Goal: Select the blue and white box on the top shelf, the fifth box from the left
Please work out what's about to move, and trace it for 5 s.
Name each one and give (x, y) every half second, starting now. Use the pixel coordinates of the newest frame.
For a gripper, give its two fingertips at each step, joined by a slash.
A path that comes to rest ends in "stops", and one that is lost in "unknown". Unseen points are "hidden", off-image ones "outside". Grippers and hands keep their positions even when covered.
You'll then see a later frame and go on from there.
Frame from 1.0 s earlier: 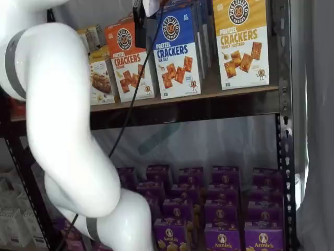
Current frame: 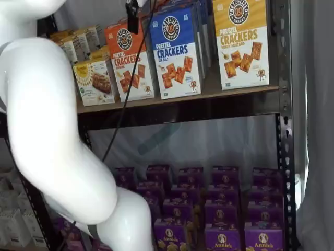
blue and white pretzel crackers box: (176, 53) (176, 53) (176, 53) (176, 53) (176, 53) (176, 53) (175, 54) (175, 54) (174, 53) (171, 54) (170, 58)
black two-finger gripper: (133, 33)/(142, 25) (146, 24)/(153, 17) (156, 23)/(162, 18) (163, 32)/(168, 26) (163, 37)/(169, 31) (164, 38)/(169, 32) (165, 40)/(169, 34) (165, 40)/(169, 34) (164, 38)/(168, 33) (161, 37)/(165, 31) (159, 41)/(164, 35)

